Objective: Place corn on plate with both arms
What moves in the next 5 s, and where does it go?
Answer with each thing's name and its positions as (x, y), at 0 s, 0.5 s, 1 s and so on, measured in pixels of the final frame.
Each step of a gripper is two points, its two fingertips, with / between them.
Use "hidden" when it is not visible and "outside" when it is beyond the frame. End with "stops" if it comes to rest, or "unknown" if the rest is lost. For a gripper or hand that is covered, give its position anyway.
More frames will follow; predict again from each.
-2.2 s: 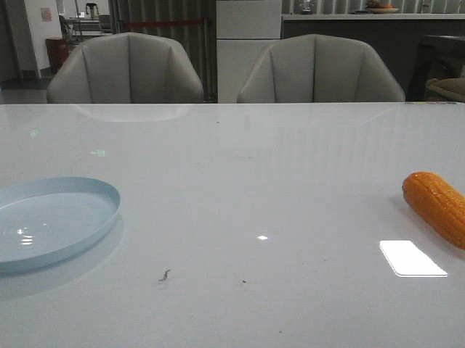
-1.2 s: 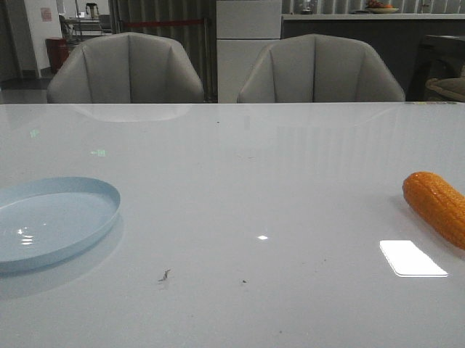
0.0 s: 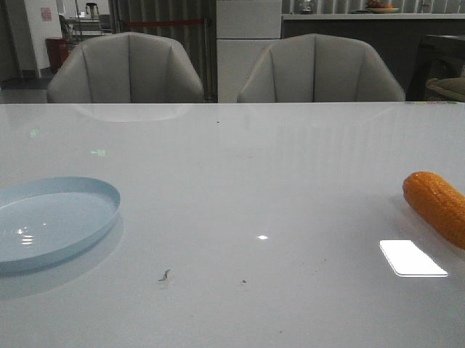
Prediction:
light blue plate: (35, 223) (35, 223) (35, 223) (35, 223) (35, 223) (38, 224) (72, 186) (161, 176) (233, 172) (238, 193) (243, 215)
robot's left gripper: outside outside outside outside outside outside outside (103, 105)/(112, 102) (165, 162)/(174, 161) (166, 165)/(192, 163) (101, 48)/(127, 51)

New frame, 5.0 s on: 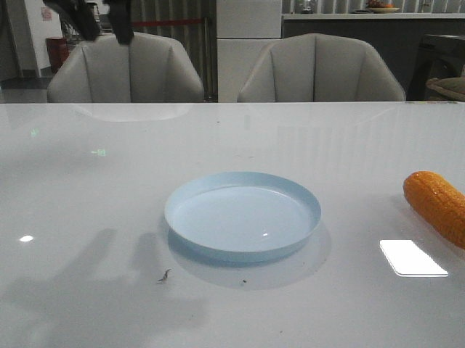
orange corn cob: (442, 210) (442, 210) (442, 210) (443, 210) (443, 209) (444, 209) (371, 178) (280, 140) (254, 185) (253, 197) (252, 197)
robot's left gripper: (99, 43)/(126, 47) outside outside outside stops
robot's right gripper: outside outside outside (443, 146)/outside (435, 206)/outside (437, 216)/outside (405, 155)/(439, 156) (264, 111)/(292, 109) (237, 196)/(266, 189) (217, 152)/(255, 148) outside

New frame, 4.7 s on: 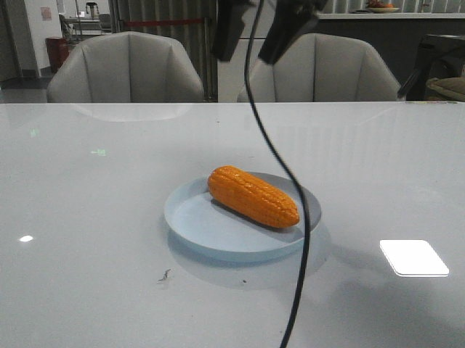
robot's right gripper: (221, 62)/(259, 65) outside outside outside outside outside outside outside outside outside outside

